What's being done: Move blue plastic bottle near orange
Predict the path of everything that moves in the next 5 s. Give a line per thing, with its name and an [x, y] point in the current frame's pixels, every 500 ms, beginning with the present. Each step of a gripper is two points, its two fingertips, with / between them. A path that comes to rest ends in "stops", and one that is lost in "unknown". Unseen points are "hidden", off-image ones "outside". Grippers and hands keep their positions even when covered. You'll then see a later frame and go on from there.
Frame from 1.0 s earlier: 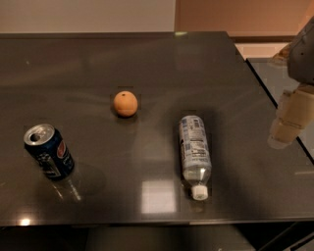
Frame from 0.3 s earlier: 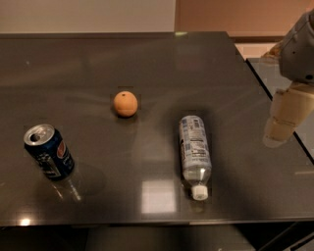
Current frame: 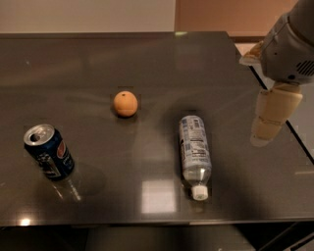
clear plastic bottle with blue label: [195, 155] [195, 155] [195, 155] [195, 155] [195, 155] [195, 155] [195, 155] [192, 145] [188, 135] [174, 131] [161, 127]
robot gripper: [240, 61]/[257, 144] [212, 68]/[242, 151] [185, 80]/[230, 161] [166, 98]/[223, 172] [152, 117]/[220, 176] [152, 126]/[220, 176] [158, 134]/[216, 171] [165, 135]/[209, 163] [171, 135]/[201, 154] [158, 131]/[187, 150] [145, 127]/[174, 146]

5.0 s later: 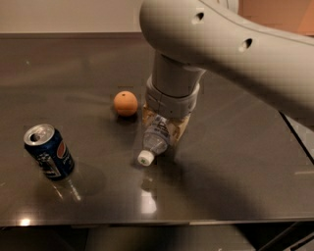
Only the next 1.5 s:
clear plastic bottle with blue label: [161, 127] [151, 124] [144, 119] [141, 115]
robot gripper: [145, 127]/[174, 146] [135, 126]/[164, 144] [129, 120]/[157, 137] [125, 116]/[153, 132]

